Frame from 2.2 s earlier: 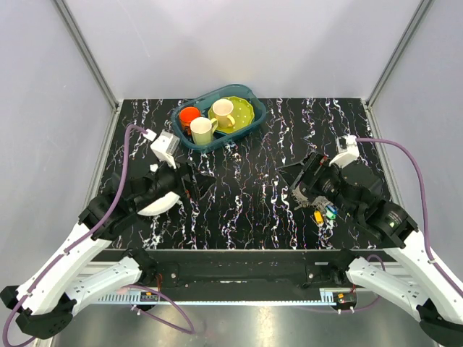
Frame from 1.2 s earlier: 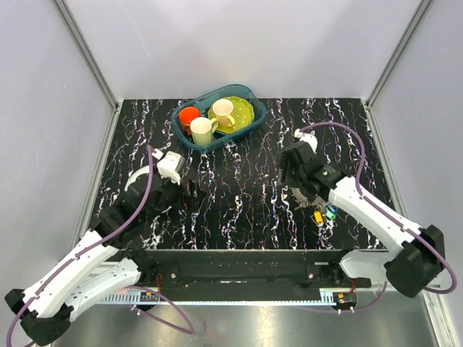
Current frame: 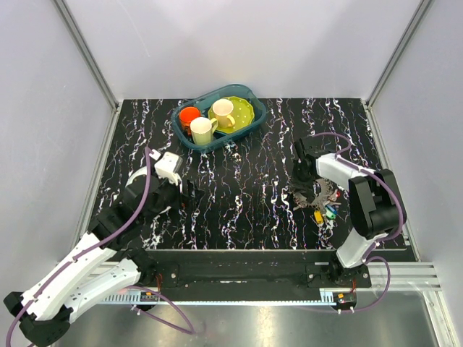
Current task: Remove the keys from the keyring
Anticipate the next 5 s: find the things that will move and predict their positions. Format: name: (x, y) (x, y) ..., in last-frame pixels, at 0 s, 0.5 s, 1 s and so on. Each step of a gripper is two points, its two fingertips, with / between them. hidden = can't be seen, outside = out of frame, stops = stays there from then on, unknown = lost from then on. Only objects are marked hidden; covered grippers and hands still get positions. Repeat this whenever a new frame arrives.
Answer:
metal keyring disc with colored keys: (311, 194) (300, 193) (282, 195) (269, 197) (266, 198) (265, 200) (263, 202) (252, 200) (242, 198) (242, 200) (240, 192)
left gripper: (204, 192)/(203, 194) (206, 190)/(204, 192) (218, 188)/(217, 191) (239, 187)/(238, 191) (251, 189)/(250, 193) (255, 192)/(253, 195) (253, 193)/(251, 196) (243, 191)/(242, 193) (230, 189)/(229, 191) (229, 192)/(228, 193) (227, 193)/(227, 195)
right gripper: (294, 187)/(305, 193) (282, 191)/(292, 195) (267, 196)/(272, 199) (257, 199)/(260, 201) (255, 199)/(258, 201) (254, 199)/(257, 203) (254, 196)/(259, 201) (258, 191)/(261, 195) (260, 197)/(262, 200) (256, 197)/(256, 200) (255, 189)/(256, 191)

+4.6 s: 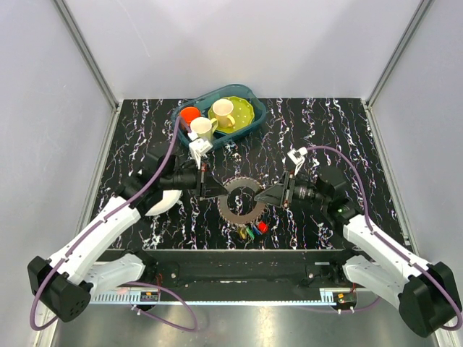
metal keyring disc with colored keys: (242, 201) (240, 189) (238, 177) (237, 175) (237, 172) (234, 164) (230, 159) stops
left gripper: (229, 192)/(228, 194) (227, 193)/(226, 195) (225, 194)/(224, 197) (226, 192)/(225, 194) (227, 188)/(226, 190) (226, 181)/(225, 183) (223, 176)/(222, 178) stops
right gripper: (255, 197)/(255, 200) (255, 186)/(256, 189) (255, 176)/(256, 179) (257, 175)/(257, 178) (259, 176)/(260, 179) (270, 176)/(268, 188) (256, 182)/(251, 195) (249, 184)/(244, 196) (244, 184)/(238, 196) (247, 179)/(241, 190) (249, 177)/(241, 188)

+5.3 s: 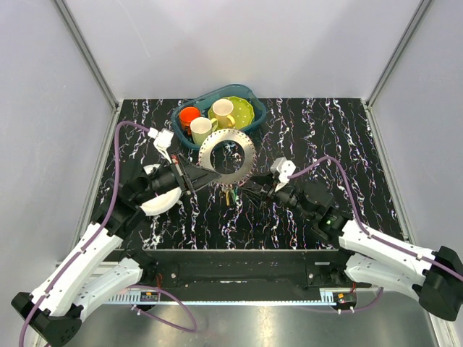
metal keyring disc with colored keys: (227, 158) (227, 161) (227, 164) (227, 168) (234, 187) (241, 207) (244, 203) (254, 205) (253, 207) (253, 214) (246, 220)
left gripper: (221, 174)/(220, 176) (220, 177)/(220, 179) (220, 180)/(219, 182) (220, 183)/(219, 185) (216, 188)/(218, 194) (212, 192)/(217, 203) (228, 193)/(231, 206) (244, 190)/(244, 203) (241, 187)/(243, 204) (240, 193)/(241, 211) (239, 197)/(239, 217)
right gripper: (248, 178)/(239, 189) (249, 181)/(242, 190) (249, 184)/(246, 190) (250, 187)/(250, 190) (250, 190)/(250, 193) (250, 192)/(250, 195) (251, 192)/(251, 195) (251, 188)/(251, 191) (255, 202)/(255, 205) (255, 209)/(256, 212) (254, 215)/(254, 217)

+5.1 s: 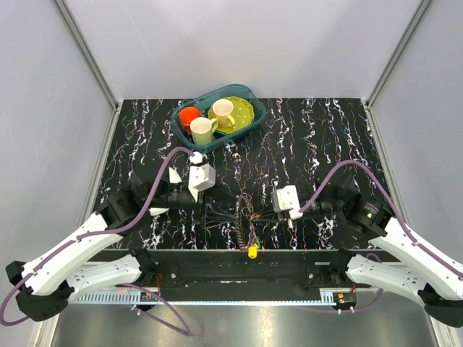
metal keyring disc with colored keys: (244, 221) (248, 226) (248, 232) (249, 234) (251, 234) (255, 233) (253, 236) (251, 232) (253, 223) (245, 215) (241, 206)
left gripper: (239, 199)/(238, 218) (243, 202)/(242, 221) (247, 205)/(246, 223) (252, 208)/(251, 226) (257, 212)/(253, 228) (255, 215)/(250, 230) (252, 215)/(248, 230) (252, 209)/(249, 225) (244, 197)/(245, 212) (238, 192)/(241, 205) (238, 190)/(240, 203)
right gripper: (253, 216)/(254, 219) (254, 218)/(255, 221) (255, 220)/(256, 223) (256, 220)/(257, 223) (257, 218)/(258, 220) (258, 215)/(258, 218) (258, 216)/(258, 218) (257, 214)/(257, 216) (253, 204)/(253, 206) (249, 195)/(249, 197) (247, 189)/(247, 191)

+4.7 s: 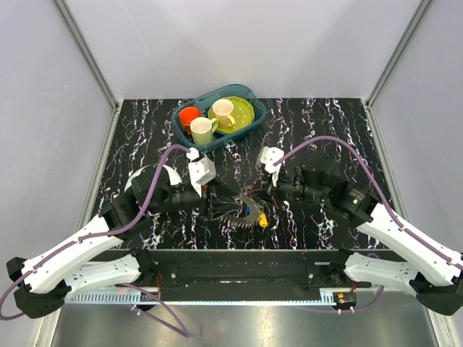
metal keyring disc with colored keys: (241, 210) (241, 202) (239, 196) (238, 191) (244, 193) (245, 205) (242, 210) (243, 208) stops
left gripper: (239, 193)/(242, 206) (236, 187)/(239, 200) (232, 181)/(235, 194) (231, 179)/(235, 191) (233, 179)/(237, 190) (226, 187)/(230, 200) (227, 192)/(230, 205) (233, 195)/(234, 205) stops
right gripper: (247, 192)/(248, 194) (247, 186)/(247, 189) (245, 182)/(245, 185) (243, 180)/(243, 183) (241, 185)/(241, 188) (241, 199)/(241, 202) (240, 203)/(240, 206) (239, 202)/(239, 205) (238, 202)/(238, 204) stops

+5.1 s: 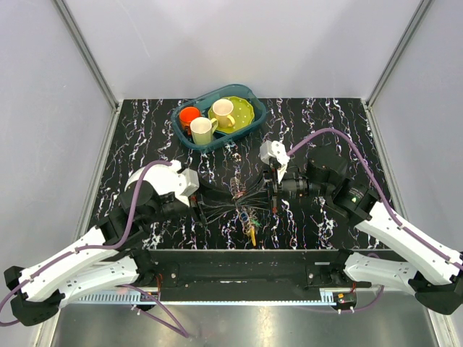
metal keyring disc with colored keys: (243, 205) (238, 205) (238, 205) (235, 207) (231, 211) (234, 209) (235, 208) (236, 207) (235, 206) (236, 210) (237, 221)
right gripper: (235, 200)/(235, 203) (234, 200)/(234, 203) (235, 200)/(235, 203) (235, 201)/(235, 204) (236, 202)/(236, 205) (236, 202)/(236, 205) (236, 202)/(236, 205) (236, 202)/(236, 205) (236, 202)/(236, 205) (232, 197)/(232, 201) (224, 189)/(224, 194)

